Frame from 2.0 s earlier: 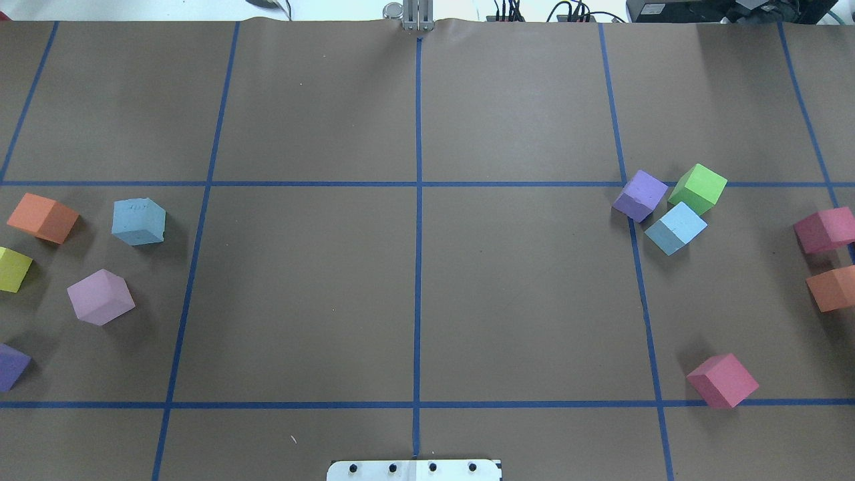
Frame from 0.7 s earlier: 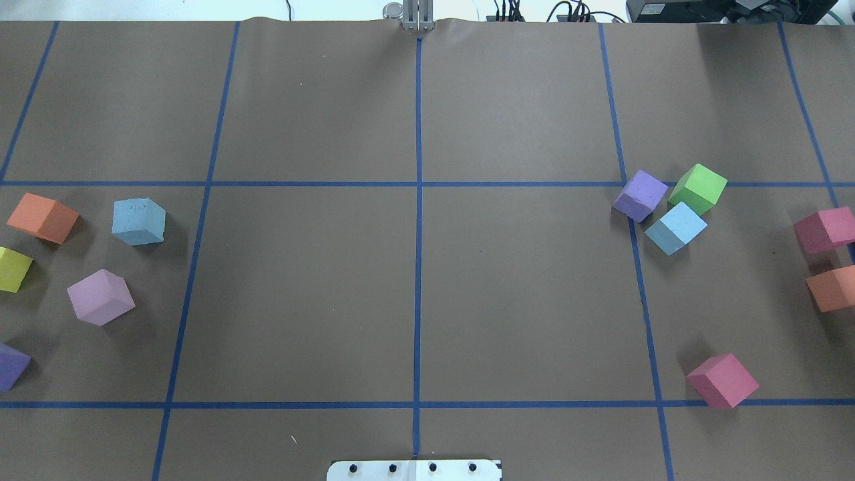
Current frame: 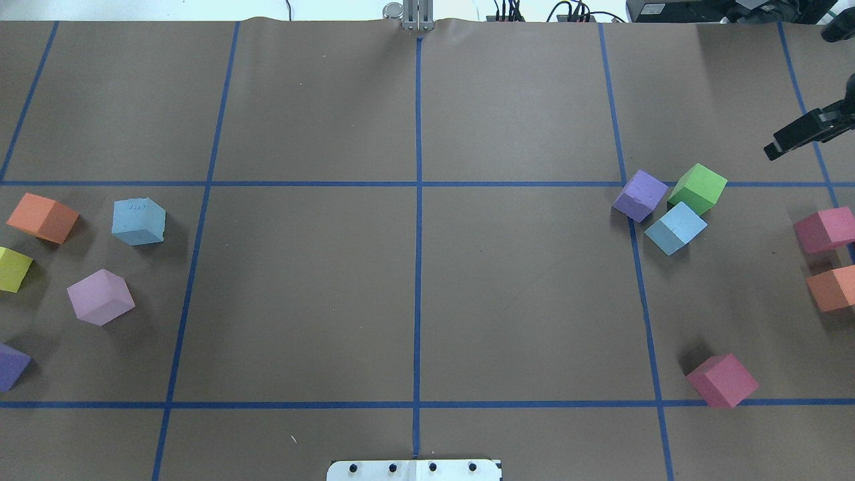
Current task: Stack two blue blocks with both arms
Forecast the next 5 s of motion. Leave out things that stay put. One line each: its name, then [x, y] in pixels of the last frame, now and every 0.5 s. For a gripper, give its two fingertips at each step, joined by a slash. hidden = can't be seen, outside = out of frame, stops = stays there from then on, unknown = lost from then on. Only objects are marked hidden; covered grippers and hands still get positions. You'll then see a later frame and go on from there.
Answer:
robot's right gripper: [761, 157]/[808, 140] [708, 187]/[750, 162] [696, 204]/[734, 178] [692, 220]/[722, 196] [682, 228]/[712, 204] [676, 233]/[707, 209] [671, 237]/[705, 211] [664, 233]/[698, 207] stops

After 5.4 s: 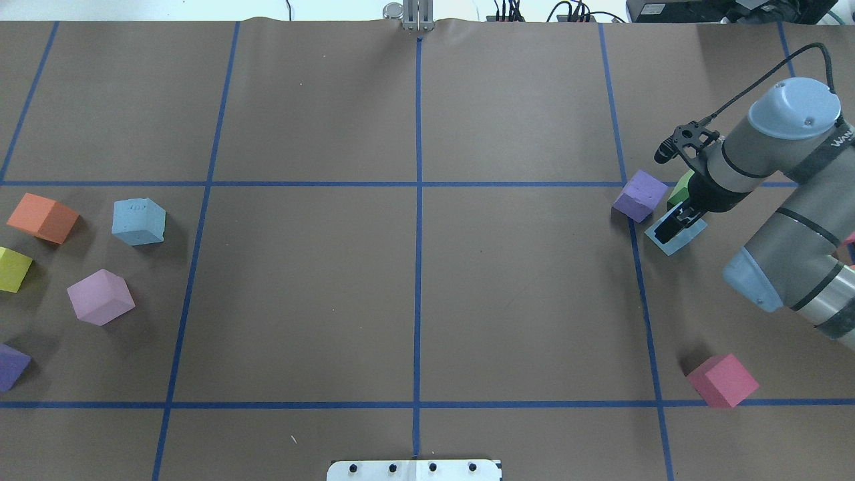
light blue block: [676, 228] [676, 228] [676, 228] [677, 227] [674, 223] [676, 216] [674, 206] [641, 206] [598, 220] [563, 238] [531, 257]
robot's left gripper: outside outside outside outside outside outside outside/[55, 165] [56, 173]/[110, 169] [80, 177]/[131, 170] [100, 186]/[151, 177] [105, 198]/[156, 191]
robot's right gripper: [660, 240]/[691, 215] [658, 239]/[688, 215] [659, 238]/[684, 217] [662, 237]/[681, 221] [659, 233]/[677, 217] [658, 228]/[677, 212] [662, 217]/[684, 200] [621, 206]/[650, 195] [567, 220]/[598, 214] [532, 235]/[565, 232] [510, 256]/[544, 253]

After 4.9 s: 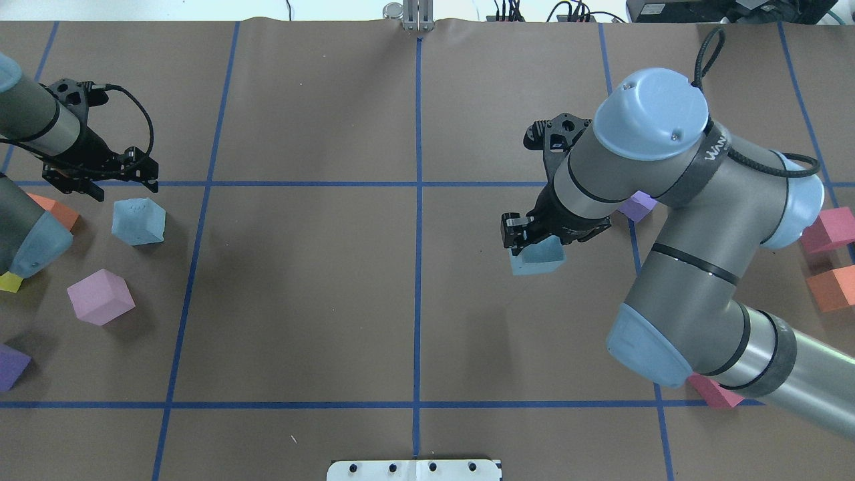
light blue block: [536, 253] [519, 275] [505, 297] [497, 310] [489, 319] [465, 317] [445, 306] [428, 285] [421, 277] stops
light blue block: [139, 222] [139, 222] [139, 222] [139, 222] [140, 222] [144, 221] [151, 220] [156, 217] [158, 216] [163, 213] [179, 200]
robot's left gripper: [105, 195]/[155, 188] [107, 206]/[156, 200] [111, 217]/[161, 210] [112, 223]/[159, 216] [127, 225]/[158, 221] [135, 223]/[162, 220] [142, 222]/[169, 219] [146, 219]/[174, 216] [147, 218]/[174, 215] [151, 216]/[178, 213] [160, 208]/[187, 205]
robot's right gripper: [515, 251]/[548, 248] [496, 275]/[530, 272] [484, 296]/[518, 295] [477, 310]/[511, 308] [468, 322]/[502, 320] [438, 315]/[471, 313] [421, 301]/[452, 299] [406, 283]/[436, 282] [406, 278]/[436, 277] [399, 276]/[435, 275] [394, 262]/[447, 262]

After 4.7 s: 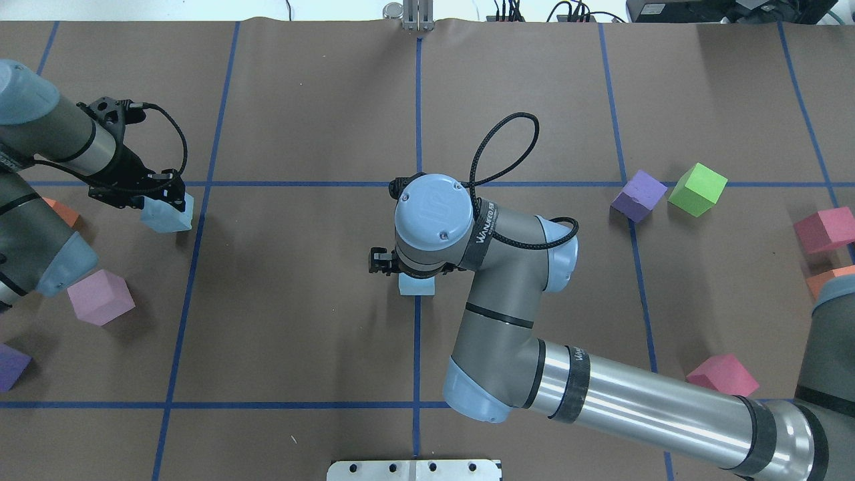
light blue block: [167, 210] [197, 188] [261, 154] [330, 166] [362, 191] [392, 216] [409, 236] [409, 247] [410, 258] stops
robot's left gripper: [155, 213]/[181, 210] [174, 197]/[203, 194] [235, 161]/[265, 157] [314, 166]/[344, 160] [369, 201]/[399, 197] [391, 221]/[420, 218] [393, 233]/[423, 231] [395, 242]/[424, 240] [395, 255]/[424, 254] [397, 260]/[426, 258] [399, 261]/[429, 260]
robot's right gripper: [392, 272]/[440, 271] [417, 248]/[473, 249] [508, 185]/[565, 185] [582, 144]/[638, 143] [599, 144]/[655, 142] [601, 146]/[656, 144] [602, 148]/[657, 146] stops

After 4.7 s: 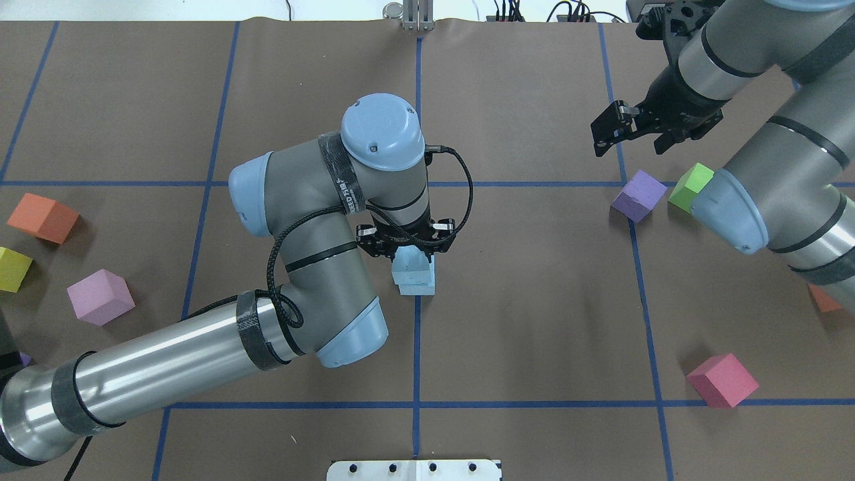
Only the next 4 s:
robot's left gripper: [398, 261]/[428, 260] [393, 259]/[438, 257] [387, 252]/[440, 249] [344, 203]/[400, 200] [216, 126]/[271, 129] [19, 64]/[77, 76] outside outside outside
robot's right gripper: [598, 153]/[653, 150] [597, 154]/[652, 151] [596, 155]/[651, 152] [630, 149]/[683, 142] [755, 116]/[812, 104] outside outside outside outside

